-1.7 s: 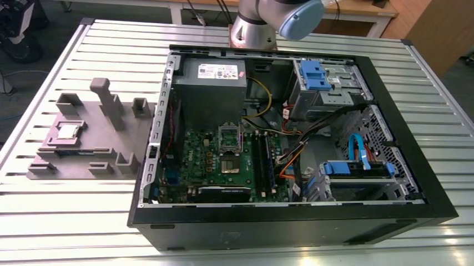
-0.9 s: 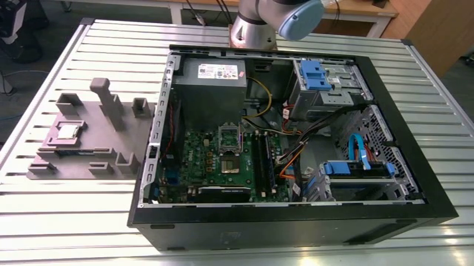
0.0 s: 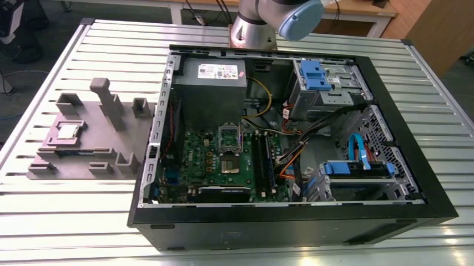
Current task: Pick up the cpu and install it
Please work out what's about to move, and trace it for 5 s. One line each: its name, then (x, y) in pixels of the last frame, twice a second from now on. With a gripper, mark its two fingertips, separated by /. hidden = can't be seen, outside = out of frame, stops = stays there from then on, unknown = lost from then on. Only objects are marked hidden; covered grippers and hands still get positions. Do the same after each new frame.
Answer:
gripper: (19, 61)/(19, 61) (19, 61)/(19, 61) (25, 61)/(13, 61) (29, 61)/(6, 60) (33, 61)/(2, 60) stops

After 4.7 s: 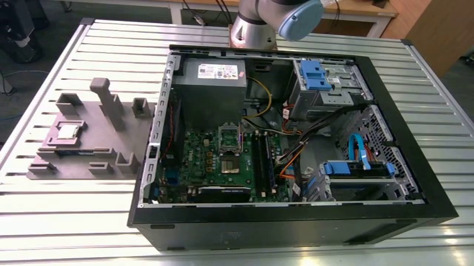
gripper: (33, 63)/(2, 63) (33, 64)/(2, 64) (34, 65)/(3, 64) (34, 66)/(3, 65) (35, 67)/(4, 66) (36, 68)/(5, 68) (36, 72)/(6, 71) (37, 73)/(7, 73) (39, 76)/(8, 76) (40, 78)/(10, 78) (42, 80)/(12, 80)

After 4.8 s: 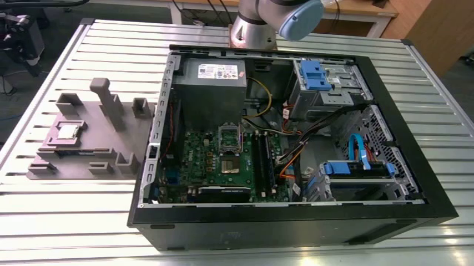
gripper: (41, 79)/(11, 79) (44, 81)/(14, 81) (45, 83)/(15, 83) (46, 84)/(16, 85) (47, 86)/(18, 87) (48, 88)/(18, 88) (48, 89)/(19, 89) stops

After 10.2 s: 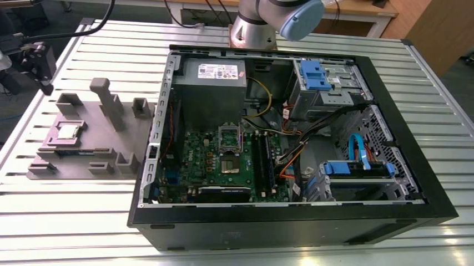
gripper: (53, 97)/(25, 97) (53, 99)/(25, 99) (54, 100)/(25, 100) (54, 101)/(25, 101) (54, 102)/(26, 102) (55, 103)/(26, 103) (55, 104)/(27, 104) (55, 104)/(27, 105) (56, 105)/(28, 105) stops

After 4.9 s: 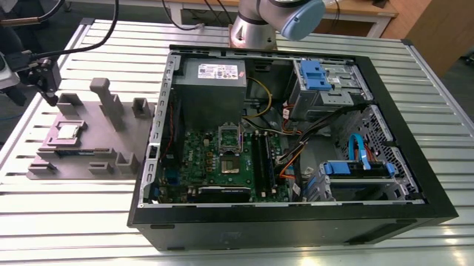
gripper: (57, 107)/(29, 108) (60, 110)/(33, 110) (63, 112)/(35, 112) (64, 113)/(37, 113) (65, 113)/(38, 113) (67, 117)/(40, 116) (70, 120)/(44, 120) (74, 123)/(48, 122) (77, 125)/(52, 125) (79, 127)/(54, 127) (81, 129)/(56, 129)

